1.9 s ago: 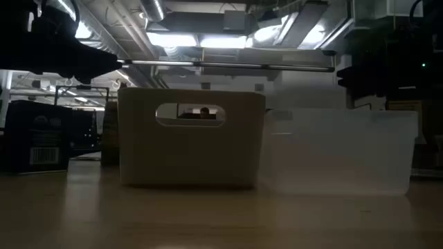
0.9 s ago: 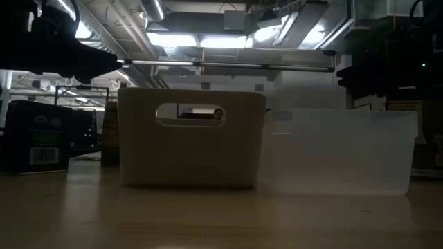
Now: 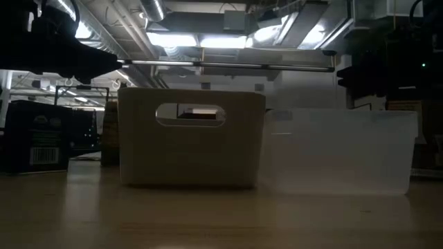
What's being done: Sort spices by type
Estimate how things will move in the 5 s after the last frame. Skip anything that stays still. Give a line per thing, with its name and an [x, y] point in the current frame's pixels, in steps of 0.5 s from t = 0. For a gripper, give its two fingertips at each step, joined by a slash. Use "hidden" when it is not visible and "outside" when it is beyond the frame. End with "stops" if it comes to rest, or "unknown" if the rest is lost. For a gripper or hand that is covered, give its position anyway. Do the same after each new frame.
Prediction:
small dark spice jar: hidden hidden hidden hidden hidden hidden hidden hidden hidden [279, 107] [260, 107]
robot's right gripper: [339, 74]/[341, 83] [343, 69]/[339, 81] [338, 59]/[341, 73] [321, 72]/[334, 79] [308, 99]/[323, 104] [308, 129]/[324, 132] [311, 149]/[327, 151] [315, 155]/[327, 156] [304, 139]/[314, 141] [274, 95]/[283, 99] [249, 101]/[257, 106]

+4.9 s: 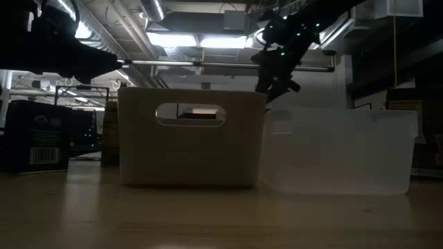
robot's right gripper: [256, 97]/[264, 101] [240, 124]/[248, 127] [240, 139]/[248, 141] [238, 139]/[247, 141] [238, 139]/[247, 141] [238, 139]/[247, 141] [237, 138]/[246, 140] [235, 138]/[249, 141] [231, 121]/[245, 125] [247, 84]/[259, 91] [282, 91]/[294, 95]

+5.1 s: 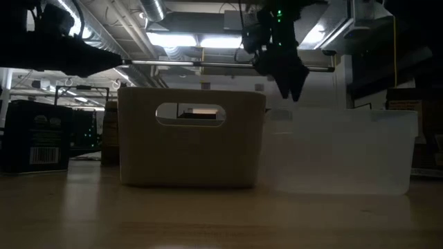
robot's right gripper: [288, 97]/[299, 99] [325, 116]/[332, 113] [358, 129]/[360, 124] [359, 143]/[363, 140] [355, 157]/[359, 153] [360, 154]/[363, 152] [331, 115]/[336, 116] [268, 98]/[275, 100] [253, 125]/[260, 127] [253, 140]/[260, 141] [251, 139]/[258, 141]

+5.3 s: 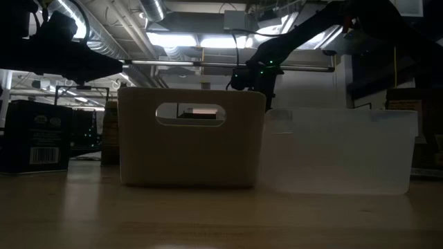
robot's right gripper: [251, 139]/[258, 140] [253, 140]/[260, 140] [252, 139]/[260, 140] [253, 140]/[261, 140] [255, 142]/[263, 142] [255, 142]/[263, 142] [255, 142]/[263, 142] [255, 142]/[263, 142] [253, 141]/[261, 143] [250, 141]/[263, 143] [241, 123]/[255, 128]

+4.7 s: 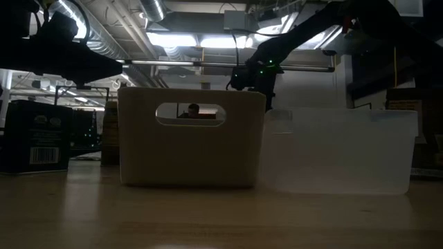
robot's left gripper: [122, 72]/[122, 68] [122, 72]/[122, 68] [122, 72]/[122, 68] [122, 72]/[122, 68] [122, 68]/[123, 60] [130, 66]/[134, 55] [151, 86]/[159, 77] [155, 118]/[167, 110] [162, 134]/[174, 126] [165, 134]/[176, 125] [161, 137]/[173, 129]
robot's right gripper: [248, 138]/[262, 140] [234, 112]/[248, 120] [235, 99]/[249, 108] [245, 92]/[258, 101] [257, 86]/[267, 95] [258, 67]/[268, 75] [264, 62]/[272, 71] [266, 77]/[271, 84] [264, 81]/[268, 87] stops

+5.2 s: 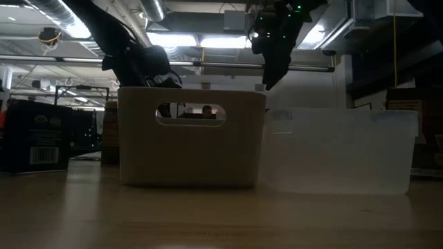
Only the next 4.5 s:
clear jar of dark red spice: hidden hidden hidden hidden hidden hidden [193, 71] [197, 65] [201, 54] [206, 42]
robot's left gripper: [156, 140]/[171, 130] [153, 142]/[172, 132] [159, 153]/[179, 143] [161, 163]/[180, 153] [165, 159]/[178, 151] [172, 131]/[181, 123] [196, 83]/[197, 70] [203, 71]/[200, 57] [208, 64]/[204, 50] [215, 44]/[208, 29]
robot's right gripper: [265, 81]/[269, 88] [265, 81]/[269, 88] [266, 81]/[269, 88] [267, 82]/[270, 88] [267, 82]/[270, 88] [265, 80]/[266, 87] [245, 53]/[235, 62] [230, 31]/[213, 39] [228, 8]/[204, 19] [223, 8]/[200, 18]

